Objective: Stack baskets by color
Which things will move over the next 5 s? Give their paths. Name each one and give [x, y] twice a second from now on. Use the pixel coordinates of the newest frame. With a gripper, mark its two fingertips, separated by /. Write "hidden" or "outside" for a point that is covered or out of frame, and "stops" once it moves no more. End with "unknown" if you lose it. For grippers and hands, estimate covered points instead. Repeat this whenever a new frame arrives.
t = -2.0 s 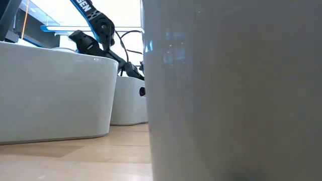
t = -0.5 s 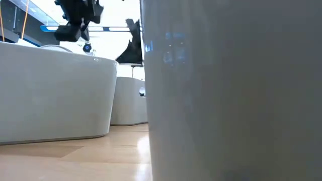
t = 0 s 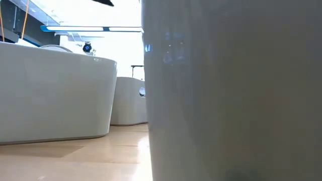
robot's left gripper: [114, 6]/[114, 6] outside outside outside outside outside outside outside stops
robot's right gripper: [144, 24]/[144, 24] [175, 28]/[175, 28] [176, 27]/[176, 27] [177, 28]/[177, 28] [176, 18]/[178, 20] [192, 32]/[198, 40] [194, 71]/[201, 74] [204, 71]/[210, 70] [194, 76]/[202, 76] [188, 94]/[197, 94] [191, 100]/[197, 100]

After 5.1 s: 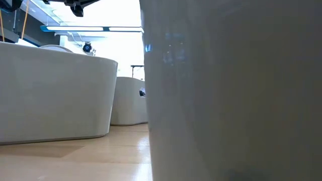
robot's right gripper: [192, 100]/[196, 100] [195, 103]/[195, 103] [195, 80]/[195, 80] [194, 41]/[194, 41] [242, 35]/[242, 35] [249, 47]/[249, 47] [249, 50]/[249, 50] [245, 54]/[245, 54] [247, 59]/[247, 59] [241, 59]/[241, 59] [235, 62]/[235, 62]

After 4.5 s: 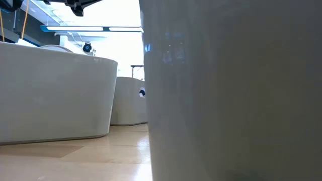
robot's right gripper: [241, 59]/[241, 59] [235, 62]/[235, 62] [231, 59]/[221, 59] [212, 40]/[205, 39] [204, 52]/[207, 53] [210, 58]/[215, 56] [212, 71]/[218, 68] [212, 75]/[217, 71] [212, 76]/[217, 72] [214, 75]/[216, 74] [215, 74]/[215, 74]

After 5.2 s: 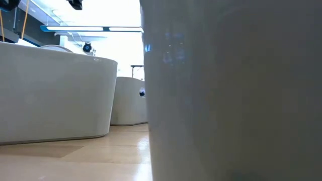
robot's right gripper: [215, 71]/[215, 71] [214, 49]/[214, 49] [218, 52]/[218, 52] [218, 65]/[218, 65] [218, 77]/[218, 77] [223, 84]/[223, 84] [221, 89]/[221, 89] [220, 89]/[224, 90] [206, 66]/[213, 69] [192, 64]/[194, 65] [189, 78]/[189, 78]

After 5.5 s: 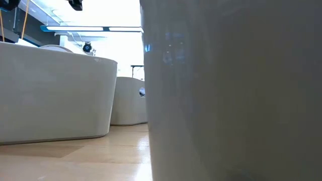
robot's left gripper: outside outside outside outside outside outside outside [102, 4]/outside [100, 29]/[103, 20] [84, 72]/[87, 71] [83, 90]/[88, 89]
robot's right gripper: [187, 78]/[187, 78] [199, 36]/[199, 36] [217, 27]/[217, 27] [206, 27]/[206, 27] [203, 29]/[203, 29] [203, 33]/[203, 33] [203, 35]/[203, 35] [203, 36]/[203, 36] [203, 36]/[203, 36] [204, 39]/[204, 39] [204, 40]/[204, 40]

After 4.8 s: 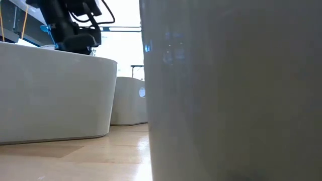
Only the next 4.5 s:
white plastic basket: [48, 93] [48, 93] [16, 77] [3, 70] [3, 70] [3, 70] [3, 70] [2, 64] [1, 62] [1, 61]
white basket with handle slots: [126, 101] [126, 101] [104, 100] [105, 66] [107, 13] hidden hidden [3, 13] hidden hidden
robot's left gripper: [83, 84]/[89, 83] [85, 90]/[88, 90] [87, 89]/[87, 89] [104, 44]/[104, 44] [102, 3]/[102, 3] outside outside outside outside outside
robot's right gripper: [204, 40]/[204, 40] [204, 40]/[204, 40] [204, 40]/[204, 40] [204, 41]/[204, 41] [204, 42]/[204, 42] [204, 43]/[204, 43] [204, 45]/[204, 45] [201, 57]/[201, 57] stops

